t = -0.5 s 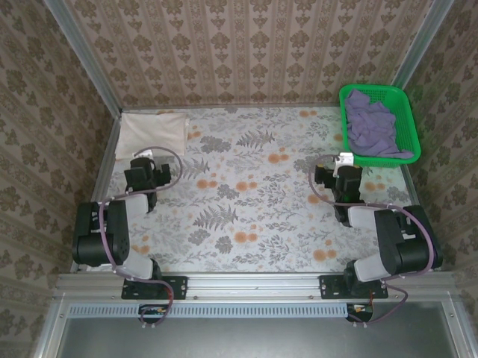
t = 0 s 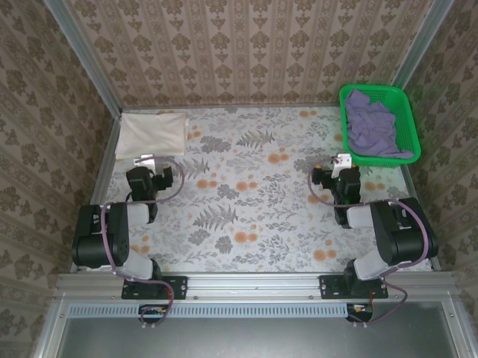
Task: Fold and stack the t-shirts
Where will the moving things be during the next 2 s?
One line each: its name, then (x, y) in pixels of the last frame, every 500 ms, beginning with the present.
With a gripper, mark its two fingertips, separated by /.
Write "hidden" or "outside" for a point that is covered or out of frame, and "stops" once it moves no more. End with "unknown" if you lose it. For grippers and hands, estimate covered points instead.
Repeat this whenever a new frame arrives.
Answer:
robot's left gripper: (139, 170)/(164, 168) (148, 170)/(174, 170) (140, 171)/(166, 170) stops

